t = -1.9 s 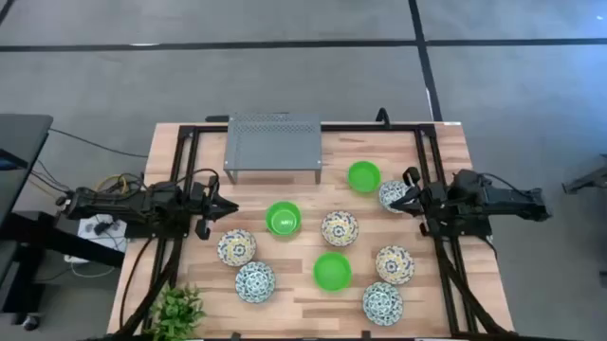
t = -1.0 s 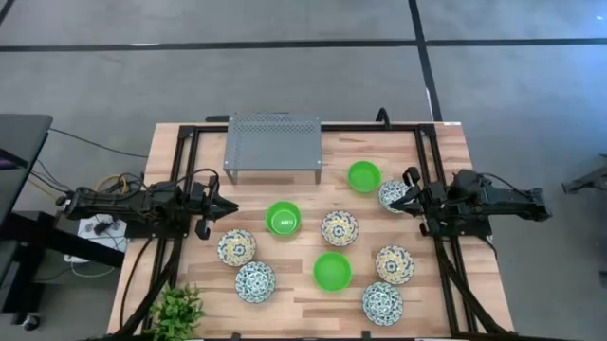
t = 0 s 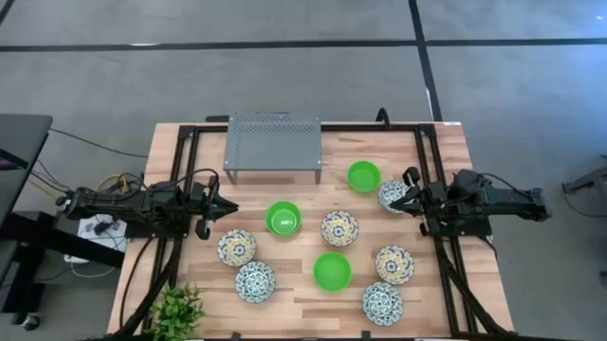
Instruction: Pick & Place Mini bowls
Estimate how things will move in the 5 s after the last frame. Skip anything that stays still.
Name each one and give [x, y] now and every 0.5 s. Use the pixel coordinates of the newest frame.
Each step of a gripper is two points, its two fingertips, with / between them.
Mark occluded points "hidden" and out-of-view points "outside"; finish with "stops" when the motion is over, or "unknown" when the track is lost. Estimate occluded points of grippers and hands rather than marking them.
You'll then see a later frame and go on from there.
yellow patterned mini bowl: [237, 247] [237, 247] [237, 247] [237, 247] [237, 247] [237, 247] [237, 247] [238, 243] [240, 221] [243, 199] [242, 174]
robot's left gripper: [238, 207]/[238, 209] [238, 207]/[238, 209] [233, 202]/[233, 204] [237, 208]/[236, 211] [247, 202]/[244, 210] [238, 248]/[235, 254] [238, 260]/[236, 267] [234, 260]/[232, 267] [238, 254]/[238, 256] [248, 229]/[248, 229] [252, 175]/[252, 176]
robot's right gripper: [389, 206]/[389, 205] [389, 206]/[389, 205] [389, 206]/[389, 205] [389, 206]/[389, 205] [389, 206]/[389, 205] [389, 205]/[389, 204] [390, 196]/[389, 190] [371, 185]/[371, 172] [368, 184]/[369, 172] [363, 187]/[363, 177] [358, 186]/[359, 177]

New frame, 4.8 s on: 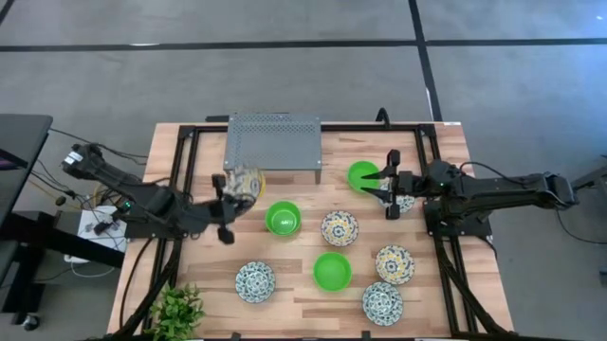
yellow patterned mini bowl: [245, 186] [238, 156] [235, 138] stops
yellow patterned mini bowl: [340, 228] [340, 228] [340, 228] [340, 228] [340, 228] [340, 228] [340, 228] [340, 228] [340, 228] [336, 224] [326, 222]
robot's left gripper: [252, 199]/[252, 200] [249, 158]/[250, 158] [243, 152]/[244, 153] [243, 151]/[244, 153] [240, 145]/[243, 151] [242, 138]/[248, 149] [257, 160]/[261, 174] [262, 177]/[264, 191] [264, 178]/[266, 192] [265, 177]/[267, 192] [283, 211]/[279, 225]
robot's right gripper: [360, 187]/[360, 177] [358, 186]/[358, 176] [357, 193]/[357, 184] [355, 196]/[355, 187] [355, 196]/[354, 187] [352, 200]/[351, 188] [338, 213]/[337, 201] [348, 248]/[345, 237] [351, 247]/[347, 238] [347, 240]/[347, 239] [331, 234]/[331, 234]

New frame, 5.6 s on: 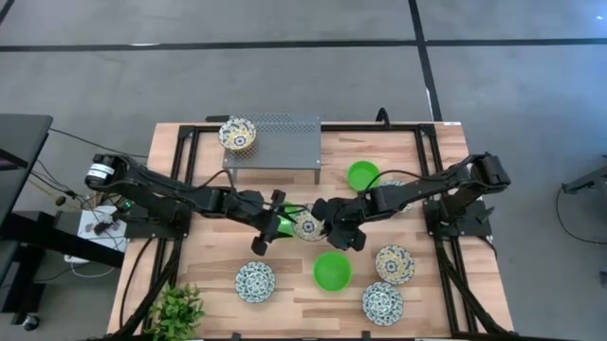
yellow patterned mini bowl: [311, 223] [309, 224] [303, 226] [298, 223] [289, 196] [268, 161] [238, 120] [236, 124] [235, 128] stops
robot's left gripper: [297, 225]/[292, 236] [299, 230]/[294, 240] [296, 238]/[293, 242] [295, 240]/[295, 240] [294, 225]/[293, 225] [271, 170]/[271, 171] [249, 138]/[249, 138] [242, 142]/[242, 143] [239, 148]/[239, 149] stops
robot's right gripper: [322, 236]/[321, 236] [320, 238]/[318, 237] [316, 240]/[313, 238] [312, 238]/[306, 231] [323, 223]/[318, 213] [336, 217]/[333, 209] [333, 217]/[333, 215] stops

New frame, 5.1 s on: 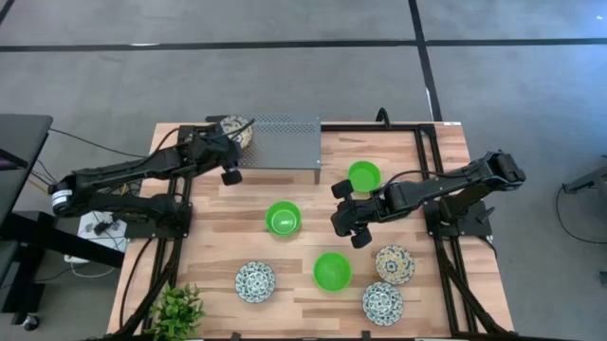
blue-green patterned mini bowl: hidden [396, 196] [396, 196] [396, 196] [396, 196] hidden hidden hidden [398, 192] [395, 191] [361, 185]
robot's left gripper: [239, 144]/[241, 150] [240, 139]/[243, 148] [243, 139]/[246, 148] [259, 163]/[260, 173] [263, 195]/[263, 205] [259, 215]/[259, 225] stops
robot's right gripper: [333, 216]/[333, 216] [332, 210]/[332, 210] [331, 210]/[331, 208] [332, 212]/[330, 206] [333, 214]/[331, 208] [348, 213]/[348, 207] [377, 212]/[379, 203] [386, 213]/[391, 203] [390, 206]/[394, 199] [397, 203]/[397, 203] [363, 200]/[363, 199]

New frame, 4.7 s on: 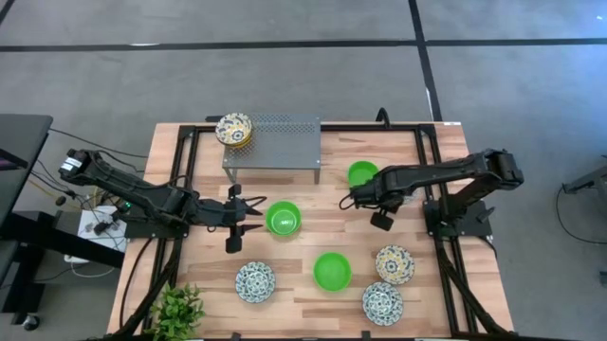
blue-green patterned mini bowl: [394, 190] [340, 181] [315, 162] [297, 147] [276, 137] [280, 132] stops
robot's right gripper: [390, 203]/[390, 202] [344, 198]/[344, 197] [324, 173]/[324, 172] [301, 157]/[301, 157] [287, 152]/[287, 152] [290, 146]/[290, 145] [289, 147]/[288, 146] [289, 148]/[288, 147] [287, 145]/[286, 144] stops

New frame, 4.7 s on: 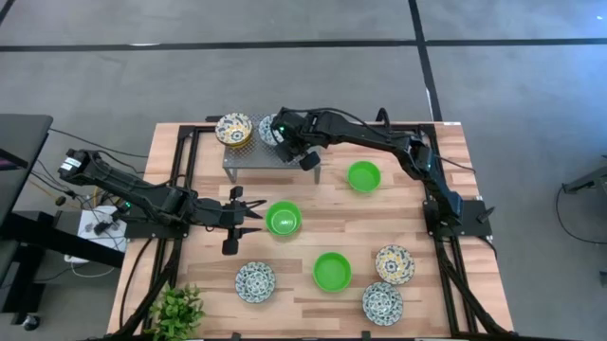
yellow patterned mini bowl: [395, 264] [395, 264] [395, 264] [395, 264] [395, 264] [395, 264] [395, 264] [390, 261] [369, 243] [348, 213] [342, 192]
robot's left gripper: [262, 219]/[261, 229] [262, 219]/[261, 229] [262, 219]/[261, 229] [265, 218]/[265, 228] [266, 218]/[265, 228] [266, 218]/[265, 228] [266, 218]/[265, 228] [266, 218]/[266, 228] [270, 216]/[268, 227] [274, 213]/[273, 224] [305, 211]/[303, 220]
robot's right gripper: [289, 144]/[287, 141] [289, 147]/[284, 139] [301, 155]/[297, 145] [349, 187]/[347, 177] [370, 222]/[368, 213] [394, 239]/[394, 230] [395, 250]/[395, 242] [393, 251]/[393, 247] [379, 241]/[379, 240] [349, 199]/[349, 199] [352, 182]/[353, 182]

